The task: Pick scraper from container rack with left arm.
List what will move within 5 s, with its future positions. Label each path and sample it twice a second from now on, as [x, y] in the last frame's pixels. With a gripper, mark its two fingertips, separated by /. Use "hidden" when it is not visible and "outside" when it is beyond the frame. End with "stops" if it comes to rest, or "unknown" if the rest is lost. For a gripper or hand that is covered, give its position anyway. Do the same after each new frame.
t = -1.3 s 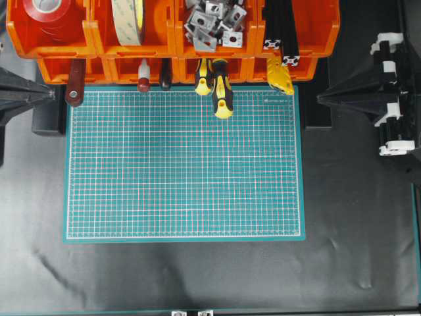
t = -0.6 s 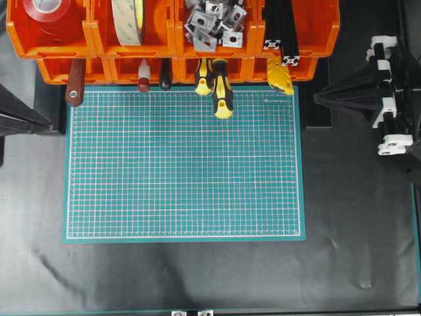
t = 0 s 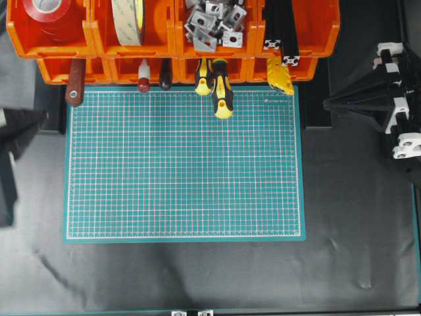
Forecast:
scraper with wooden handle: [78, 55] [78, 55] [78, 55] [78, 55] [78, 55] [78, 55] [78, 55] [80, 60] [85, 90] [88, 148] [164, 181]
robot's left gripper: [44, 113]/[45, 118] [55, 116]/[56, 119] [63, 124]/[65, 127] [71, 125]/[73, 132] [71, 87]/[84, 135] [73, 61]/[84, 109] [82, 81]/[86, 101] [80, 88]/[84, 106] [51, 111]/[55, 126] [41, 174]/[43, 188] [149, 218]/[145, 230]
robot's right gripper: [328, 105]/[326, 99] [329, 105]/[328, 98] [329, 104]/[328, 98] [329, 105]/[328, 99] [330, 105]/[329, 99] [329, 106]/[328, 100] [329, 106]/[328, 100] [329, 106]/[328, 100] [328, 109]/[327, 103] [328, 108]/[327, 103] [338, 103]/[337, 98]

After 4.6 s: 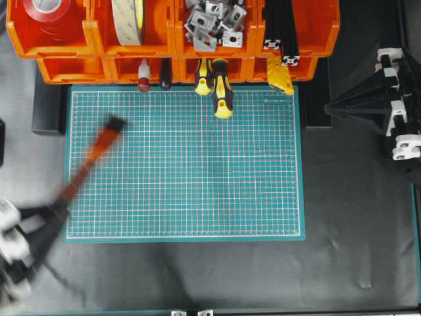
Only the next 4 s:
scraper with wooden handle: [89, 163] [185, 185] [205, 151] [203, 156] [201, 160] [197, 169] [193, 173] [190, 172] [187, 172]
robot's left gripper: [65, 202]/[66, 216] [169, 210]/[164, 222] [200, 167]/[194, 177] [202, 172]/[195, 181] [197, 166]/[188, 183] [189, 146]/[191, 197] [152, 140]/[169, 185] [71, 119]/[67, 177] [64, 111]/[61, 170]
robot's right gripper: [329, 109]/[328, 104] [342, 102]/[341, 96] [352, 104]/[351, 99] [356, 103]/[355, 97] [359, 105]/[357, 99] [359, 110]/[358, 104] [360, 111]/[359, 106] [366, 104]/[365, 98] [366, 103]/[365, 98]

